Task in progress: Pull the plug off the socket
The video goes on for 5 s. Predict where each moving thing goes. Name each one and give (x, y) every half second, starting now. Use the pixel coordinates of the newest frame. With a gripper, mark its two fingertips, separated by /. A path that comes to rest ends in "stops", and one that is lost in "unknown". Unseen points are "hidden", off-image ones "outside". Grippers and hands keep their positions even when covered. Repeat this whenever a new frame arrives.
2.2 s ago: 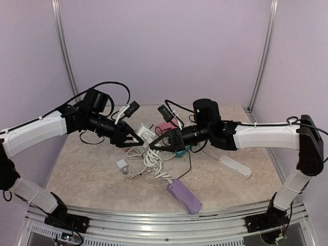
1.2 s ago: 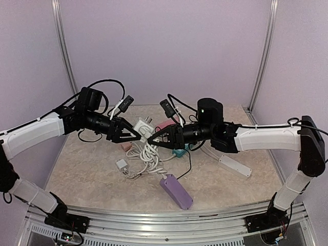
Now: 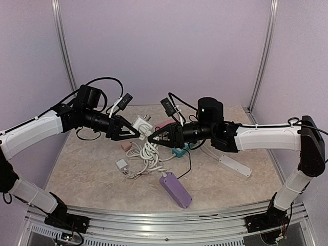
white cube socket adapter: (141, 127) (139, 127) (129, 121) (110, 105) (101, 99) (101, 102) (103, 107) (105, 127) (106, 139) (108, 145) (109, 145)
purple power strip: (176, 190) (176, 190) (179, 187) (177, 180) (174, 180) (170, 182) (165, 181) stops
white plug with bundled cord: (151, 150) (152, 149) (154, 146) (150, 142) (144, 148) (141, 154) (136, 158) stops
robot's left gripper: (136, 130)/(138, 134) (135, 129)/(138, 133) (129, 130)/(135, 135) (103, 108)/(110, 107) (96, 106)/(102, 104) (97, 108)/(103, 105) (98, 114)/(106, 112) (98, 133)/(107, 131) (102, 144)/(112, 144) (102, 146)/(113, 146) (99, 140)/(113, 140)
robot's right gripper: (150, 139)/(150, 138) (150, 138)/(150, 138) (152, 139)/(152, 138) (144, 124)/(146, 123) (134, 143)/(137, 142) (129, 146)/(136, 142) (135, 144)/(149, 136) (165, 131)/(182, 126) (169, 131)/(186, 126) (170, 130)/(187, 126) (173, 126)/(192, 122)

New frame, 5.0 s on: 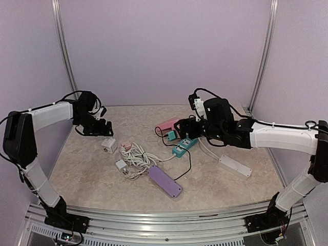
teal charger plug: (172, 135) (172, 135) (172, 135) (172, 135) (172, 135) (171, 136) (166, 137) (150, 134) (150, 134) (146, 135) (144, 137)
pink cube socket: (180, 132) (180, 132) (180, 132) (180, 132) (181, 131) (180, 132) (176, 134) (162, 132) (161, 131) (157, 131) (155, 132)
pink triangular socket: (169, 125) (169, 125) (169, 125) (169, 125) (169, 125) (168, 125) (164, 124) (151, 116) (150, 115) (146, 116) (143, 118)
white power strip: (235, 167) (235, 167) (235, 167) (235, 167) (235, 167) (236, 168) (234, 170) (221, 170) (220, 170) (216, 170) (215, 170)
robot's left gripper: (98, 135)/(113, 135) (105, 109)/(118, 108) (103, 109)/(116, 108) (105, 110)/(117, 109) (108, 112)/(120, 112) (108, 112)/(121, 112) (114, 115)/(126, 116) (130, 121)/(140, 123) (130, 119)/(139, 124) (138, 130)/(145, 133) (136, 132)/(144, 135)
robot's right gripper: (175, 125)/(194, 121) (182, 125)/(199, 121) (176, 122)/(190, 116) (176, 127)/(188, 121) (177, 130)/(187, 124) (176, 129)/(184, 125) (172, 129)/(182, 125) (158, 129)/(170, 124) (159, 127)/(171, 122) (152, 130)/(165, 124) (151, 131)/(163, 124)

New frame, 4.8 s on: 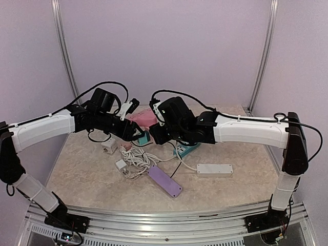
robot's left gripper: (136, 131)/(144, 135) (138, 135)/(145, 138) (140, 136)/(144, 138) (140, 137)/(144, 139) (140, 138)/(144, 141) (140, 137)/(144, 139) (140, 136)/(144, 138) (140, 139)/(143, 141) (140, 137)/(144, 139) (141, 136)/(144, 138) (141, 140)/(144, 142)

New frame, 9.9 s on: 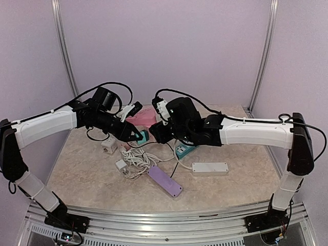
teal charger plug: (142, 136) (142, 138) (140, 138) (139, 137) (136, 132) (131, 126) (130, 123) (127, 133) (129, 136) stops
pink cube socket: (153, 133) (154, 134) (151, 134) (152, 133) (165, 130) (177, 128) (186, 128) (185, 129) (184, 130) (180, 132) (170, 135)
pink triangular socket: (141, 117) (142, 118) (140, 119) (140, 117) (155, 115) (167, 113) (176, 111) (175, 112) (174, 113) (168, 114) (154, 117)
white power strip: (210, 168) (211, 169) (211, 168) (211, 168) (211, 168) (215, 168) (225, 170) (225, 170) (225, 170) (224, 170) (222, 170)
robot's left gripper: (138, 136)/(141, 137) (138, 137)/(141, 138) (136, 137)/(139, 138) (135, 137)/(139, 138) (133, 133)/(136, 134) (125, 123)/(128, 123) (128, 126)/(131, 125) (124, 134)/(128, 133) (121, 135)/(129, 132) (111, 122)/(125, 117) (130, 107)/(134, 102)
robot's right gripper: (151, 129)/(163, 123) (153, 130)/(163, 125) (147, 132)/(159, 123) (148, 131)/(161, 124) (161, 128)/(174, 123) (177, 123)/(191, 118) (183, 126)/(197, 122) (182, 126)/(195, 122) (181, 126)/(194, 122) (181, 130)/(193, 124) (169, 137)/(180, 126)

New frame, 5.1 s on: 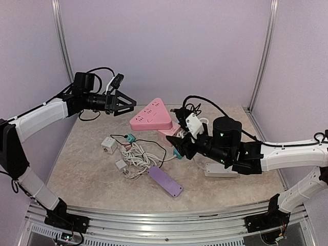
pink cube socket: (169, 135) (164, 137) (163, 138) (162, 139) stops
pink triangular socket: (152, 117) (146, 119) (146, 121) (144, 124) (143, 122) (142, 121) (142, 121) (143, 121) (143, 121) (142, 120) (144, 121)
white power strip: (222, 170) (215, 171) stops
robot's left gripper: (133, 108)/(135, 104) (138, 112)/(133, 106) (141, 117)/(137, 110) (147, 126)/(144, 120) (146, 125)/(144, 121) (144, 124)/(143, 121) (144, 123)/(143, 120) (144, 123)/(144, 120) (144, 123)/(143, 120) (143, 122)/(142, 119) (145, 124)/(145, 121)
robot's right gripper: (168, 136)/(179, 125) (162, 139)/(173, 126) (162, 140)/(172, 127) (161, 142)/(171, 129) (160, 142)/(170, 128) (159, 141)/(169, 128) (158, 140)/(168, 127) (158, 142)/(168, 129) (159, 142)/(168, 130) (158, 141)/(168, 128) (159, 143)/(169, 130)

